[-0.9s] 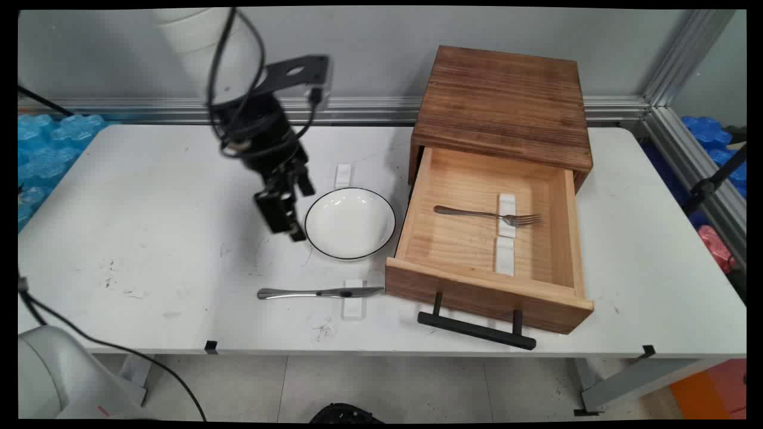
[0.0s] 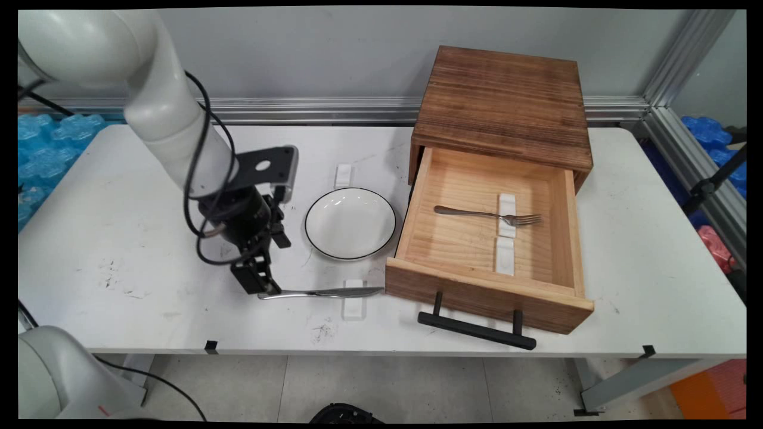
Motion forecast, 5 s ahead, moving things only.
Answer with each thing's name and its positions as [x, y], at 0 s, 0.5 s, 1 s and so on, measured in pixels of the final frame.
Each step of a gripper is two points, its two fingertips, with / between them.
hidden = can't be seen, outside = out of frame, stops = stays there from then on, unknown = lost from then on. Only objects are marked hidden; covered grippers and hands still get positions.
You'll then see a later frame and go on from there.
silver table knife: [321, 292] [321, 292] [321, 292] [321, 292] [320, 291] [311, 286] [327, 264] [371, 228] [414, 193] [441, 201] [462, 225]
black robot gripper: [273, 292]/[285, 245] [293, 304]/[303, 258] [300, 307]/[307, 269] [304, 301]/[308, 283] [306, 297]/[308, 289] [297, 291]/[299, 283] [311, 269]/[314, 261] [352, 234]/[355, 226] [393, 200]/[396, 192] [420, 207]/[422, 198] [442, 228]/[443, 220]

